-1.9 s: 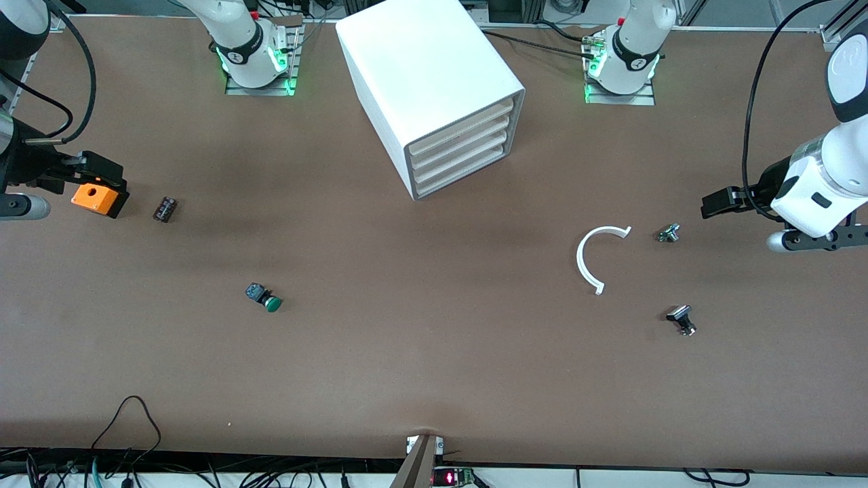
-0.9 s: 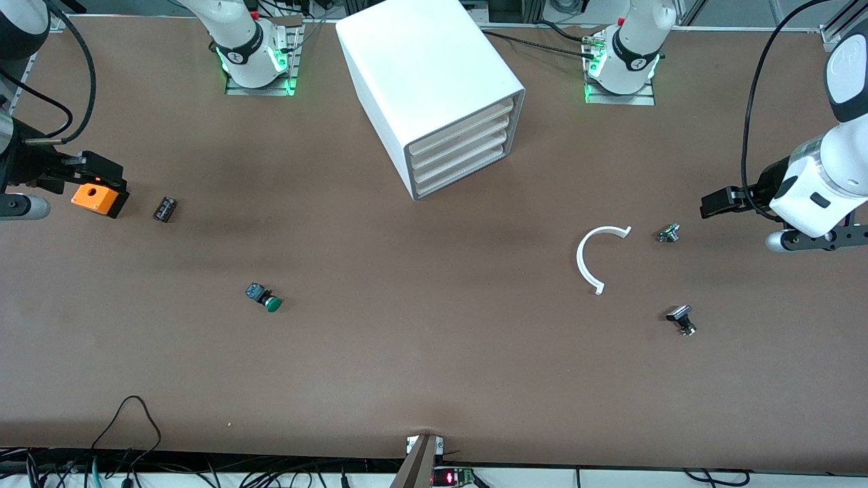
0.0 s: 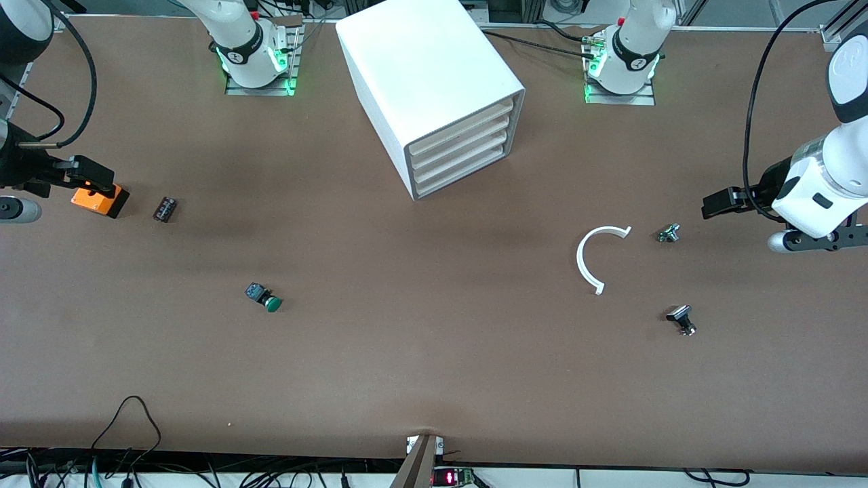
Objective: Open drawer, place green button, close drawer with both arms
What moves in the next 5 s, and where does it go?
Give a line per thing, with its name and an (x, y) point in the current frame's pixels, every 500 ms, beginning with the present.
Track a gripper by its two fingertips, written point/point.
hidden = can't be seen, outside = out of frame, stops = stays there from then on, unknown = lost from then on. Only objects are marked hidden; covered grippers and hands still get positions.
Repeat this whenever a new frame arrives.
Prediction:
robot's left gripper: (705, 213)/(755, 209) (704, 211)/(754, 207) (705, 207)/(755, 204) (687, 209)/(731, 209) (684, 214)/(728, 215) (621, 212)/(654, 212) (555, 182)/(583, 185) (521, 169)/(539, 176) (493, 164)/(507, 174) (468, 147)/(480, 156) (466, 148)/(471, 151)
robot's right gripper: (51, 191)/(111, 192) (52, 195)/(112, 196) (81, 240)/(131, 235) (138, 259)/(181, 251) (164, 266)/(207, 251) (167, 277)/(205, 260) (179, 282)/(214, 262) (185, 292)/(219, 270) (212, 305)/(238, 279) (234, 298)/(257, 271) (235, 304)/(258, 276)

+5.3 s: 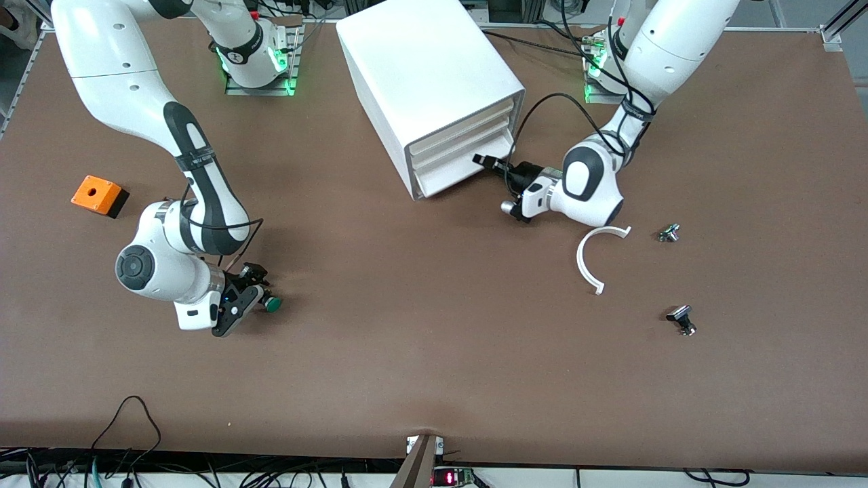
green push button: (264, 297) (264, 298) (264, 299) (264, 302) (284, 308) (353, 283) (435, 234) (471, 200) (486, 181) (487, 182) (484, 189)
white drawer: (442, 137) (468, 170) (487, 195) stops
robot's left gripper: (473, 158)/(476, 160) (509, 205)/(512, 207) (521, 224)/(528, 228) (562, 256)/(585, 273) (676, 266)/(712, 290) (769, 215)/(821, 238) (775, 192)/(832, 204) (771, 184)/(827, 194) stops
robot's right gripper: (238, 311)/(263, 283) (241, 311)/(265, 284) (250, 306)/(267, 286) (255, 302)/(266, 290) (260, 316)/(272, 302) (339, 297)/(348, 280) (426, 243)/(429, 226) (468, 204)/(467, 188) (479, 191)/(475, 177) (477, 197)/(472, 183) (480, 203)/(475, 182)

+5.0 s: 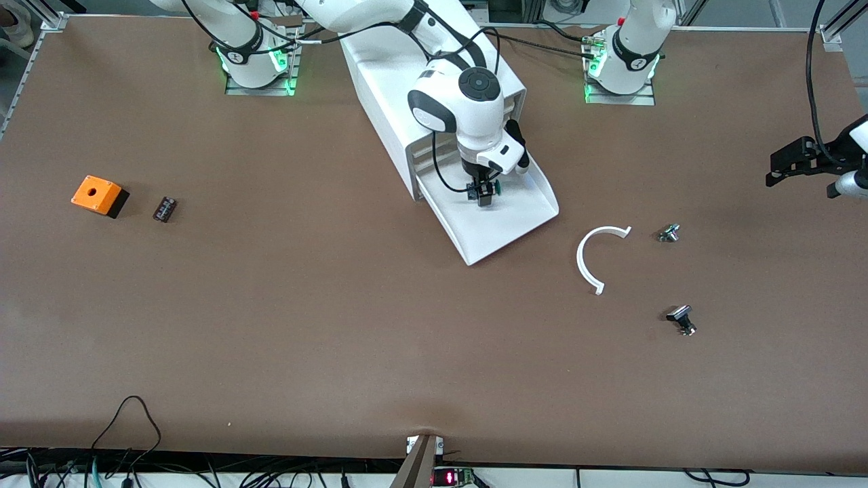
white drawer: (486, 197) (486, 197) (486, 197) (486, 197) (486, 197) (486, 197) (486, 197) (486, 197) (476, 184) (456, 157) (442, 138)
robot's left gripper: (769, 182)/(826, 193) (759, 182)/(815, 194) (737, 192)/(788, 204) (731, 195)/(781, 207) (690, 208)/(738, 208) (604, 239)/(643, 230) (544, 255)/(576, 240) (514, 255)/(544, 241) (496, 241)/(527, 229) (477, 208)/(509, 198) (472, 178)/(506, 171)
robot's right gripper: (482, 204)/(476, 181) (483, 214)/(480, 182) (444, 239)/(455, 203) (377, 274)/(407, 242) (335, 281)/(371, 256) (289, 286)/(332, 272) (188, 297)/(238, 293) (117, 260)/(164, 261) (98, 244)/(150, 243) stops

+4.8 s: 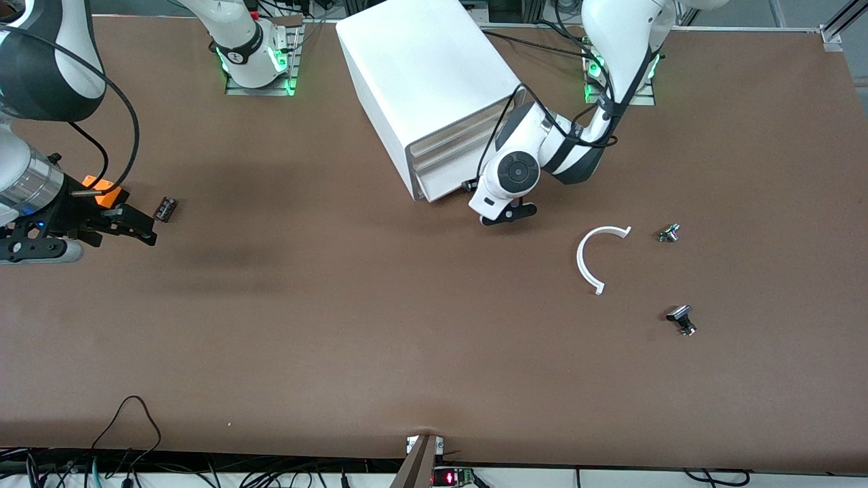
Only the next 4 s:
robot's left gripper: (473, 185)/(507, 177) (463, 167)/(497, 161) (469, 184)/(502, 176) (518, 245)/(551, 230) (635, 204)/(675, 192) (700, 170)/(749, 160) (704, 186)/(753, 177) (709, 193)/(756, 182) (712, 193)/(762, 189)
robot's right gripper: (101, 242)/(151, 241) (81, 230)/(134, 229) (67, 209)/(121, 208) (71, 195)/(123, 195) (71, 193)/(122, 196) (65, 184)/(118, 183) stops

